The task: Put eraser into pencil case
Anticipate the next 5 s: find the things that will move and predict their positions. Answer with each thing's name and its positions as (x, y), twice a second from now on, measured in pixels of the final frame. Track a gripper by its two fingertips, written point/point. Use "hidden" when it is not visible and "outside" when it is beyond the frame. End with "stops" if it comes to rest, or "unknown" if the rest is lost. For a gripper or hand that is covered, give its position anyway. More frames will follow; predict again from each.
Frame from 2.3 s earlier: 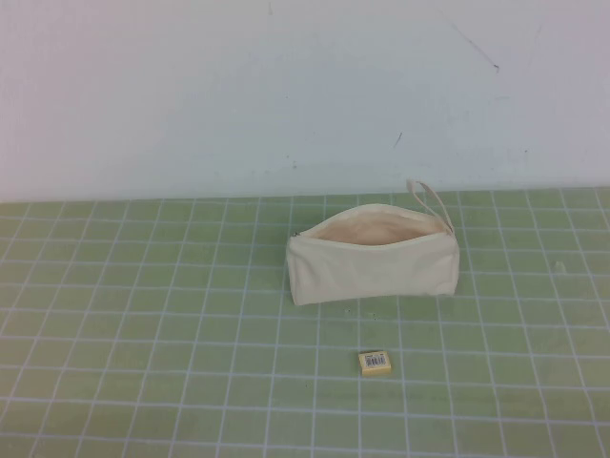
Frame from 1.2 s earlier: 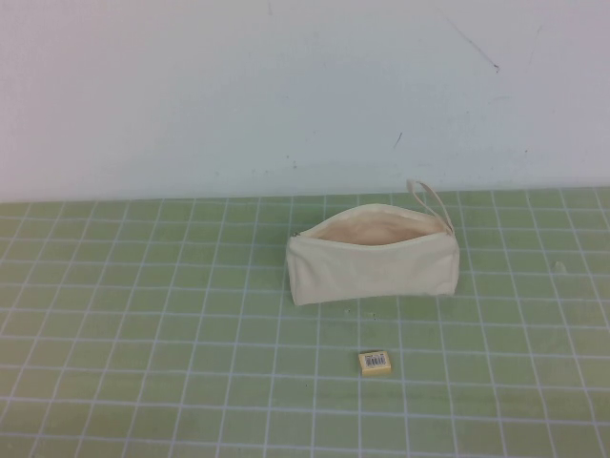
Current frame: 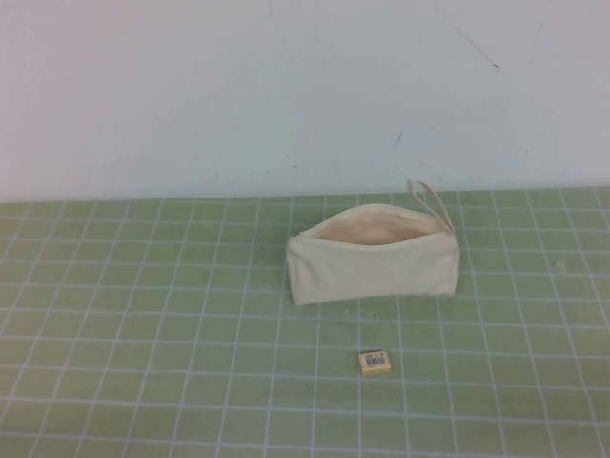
small yellow eraser with barcode label: (375, 362) (375, 362) (375, 362) (375, 362) (375, 362) (375, 362) (381, 343) (379, 269) (373, 208) hidden hidden
robot's right gripper: outside outside (509, 338)/(509, 338) (385, 368)/(385, 368) (379, 384)/(376, 343) (379, 380)/(375, 339) (394, 378)/(392, 360) (384, 243)/(391, 227) (378, 230)/(387, 216) (398, 207)/(412, 191) (543, 227)/(544, 227)

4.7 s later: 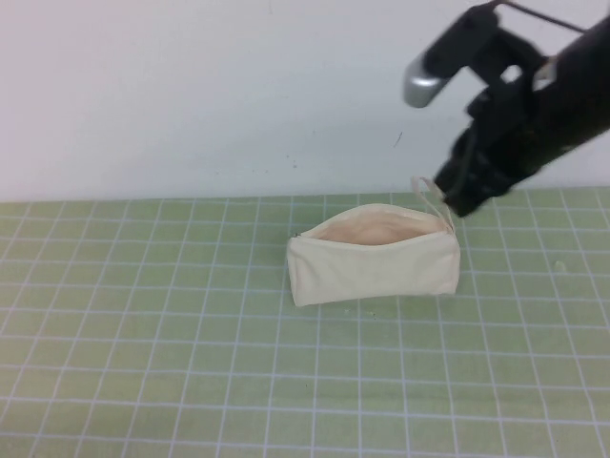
robot's right gripper: (442, 186)/(444, 184) (606, 210)/(606, 210) outside outside outside outside stops

